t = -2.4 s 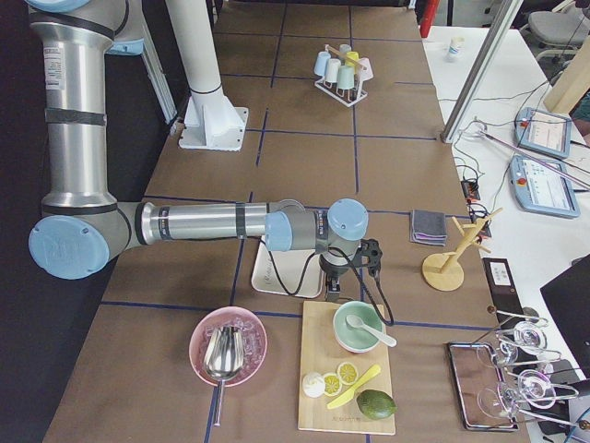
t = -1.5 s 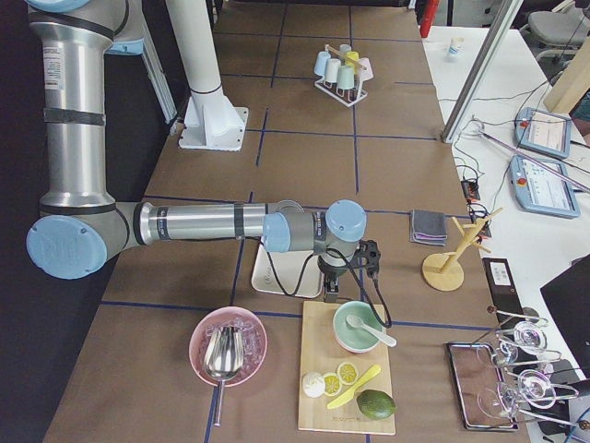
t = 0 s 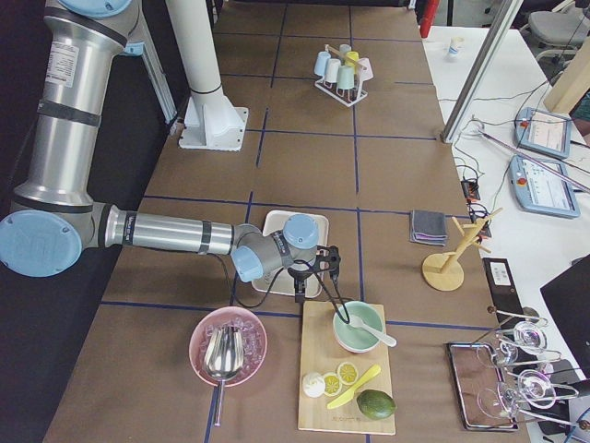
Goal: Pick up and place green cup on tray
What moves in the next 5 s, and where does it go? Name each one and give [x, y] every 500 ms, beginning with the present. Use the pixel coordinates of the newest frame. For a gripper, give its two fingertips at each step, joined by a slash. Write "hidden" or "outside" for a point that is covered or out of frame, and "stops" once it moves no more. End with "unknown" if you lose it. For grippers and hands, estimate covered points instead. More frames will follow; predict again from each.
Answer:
cream rectangular tray: [290, 253] [290, 253] [290, 253] [291, 252] [294, 238] [300, 202] [307, 166] [311, 140] [311, 135] stops
robot's right gripper: [300, 270]/[300, 297] [297, 270]/[295, 297] [294, 277]/[290, 300] [291, 284]/[289, 299] [291, 290]/[291, 291] [306, 248]/[306, 249] [320, 195]/[320, 196] [313, 164]/[313, 165] [312, 155]/[312, 156] stops

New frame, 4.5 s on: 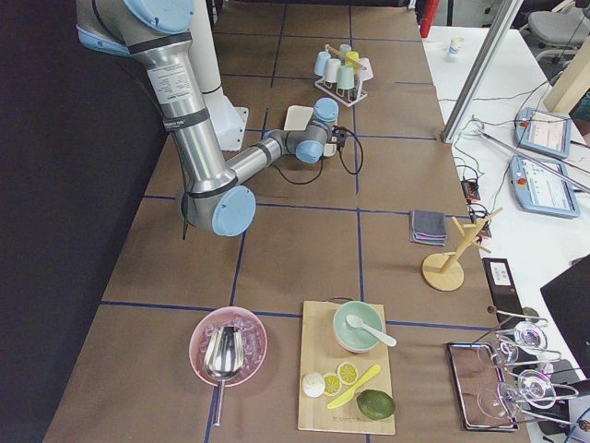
robot's left gripper: outside outside outside [338, 5]/[327, 9] [355, 16]/[339, 24] [358, 29]/[341, 39] [349, 48]/[331, 59] [343, 70]/[326, 75] [348, 85]/[333, 84] stops
robot's right gripper: [311, 153]/[311, 154] [313, 155]/[312, 157] [321, 151]/[318, 167] [328, 162]/[323, 183] [328, 168]/[322, 189] [336, 178]/[329, 200] [335, 190]/[329, 212] [333, 198]/[326, 220] [331, 207]/[324, 229] stops

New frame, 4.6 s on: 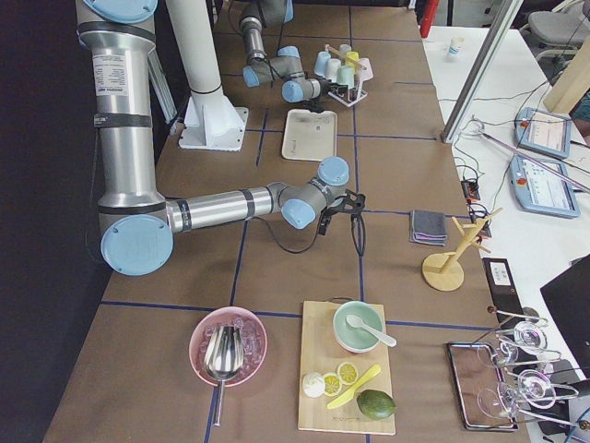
pale green cup: [346, 78] [346, 78] [346, 78] [346, 77] [348, 77] [348, 77] [348, 74] [348, 70] [346, 58] [343, 58] [339, 58]
robot's left gripper: [346, 85]/[331, 80] [348, 85]/[333, 80] [351, 84]/[336, 80] [353, 83]/[338, 79] [355, 81]/[341, 78] [356, 81]/[341, 78] [356, 80]/[343, 77] [356, 73]/[345, 72] [354, 60]/[343, 61] [351, 48]/[340, 52] [345, 49]/[335, 60]

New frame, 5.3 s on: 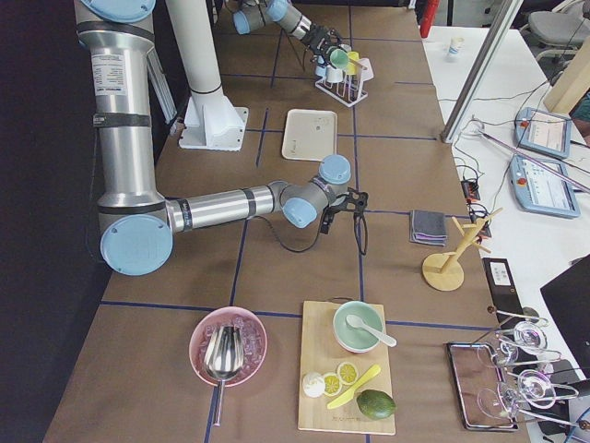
pale green cup: [337, 58] [331, 75] [325, 91] [321, 103] [318, 110] [317, 114] [317, 118] [316, 122] [317, 126] stops
robot's left gripper: [346, 52]/[336, 66] [347, 75]/[340, 86] [335, 95]/[328, 104] [325, 102]/[318, 111] [324, 109]/[318, 118] [324, 116]/[318, 124] [323, 118]/[316, 127] [323, 121]/[315, 129] stops
robot's right gripper: [334, 207]/[326, 230] [342, 205]/[334, 228] [344, 202]/[336, 225] [344, 202]/[336, 225] [344, 202]/[336, 226] [347, 204]/[339, 228] [348, 210]/[341, 235] [348, 215]/[342, 240] stops

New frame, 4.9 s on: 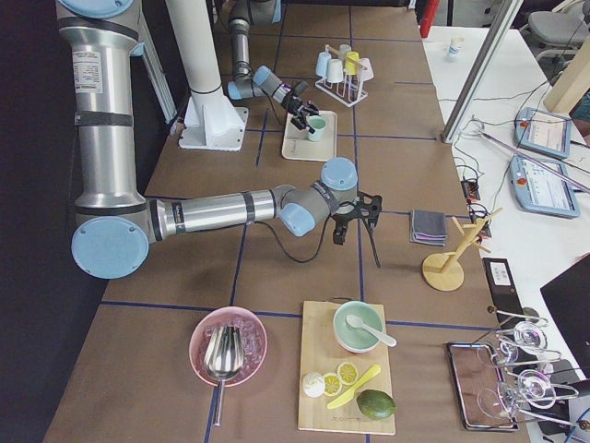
robot's left gripper: [323, 121]/[315, 131] [324, 119]/[314, 131] [325, 112]/[314, 123] [330, 101]/[318, 113] [352, 73]/[340, 86] [363, 53]/[353, 67] [373, 26]/[365, 37] [357, 3]/[352, 11] outside outside outside
robot's right gripper: [348, 215]/[342, 240] [348, 215]/[342, 240] [348, 215]/[342, 240] [348, 216]/[341, 241] [351, 217]/[344, 242] [353, 226]/[348, 253] [353, 230]/[350, 258] [350, 238]/[347, 267] [334, 259]/[334, 289] [327, 267]/[327, 298] [327, 268]/[327, 299]

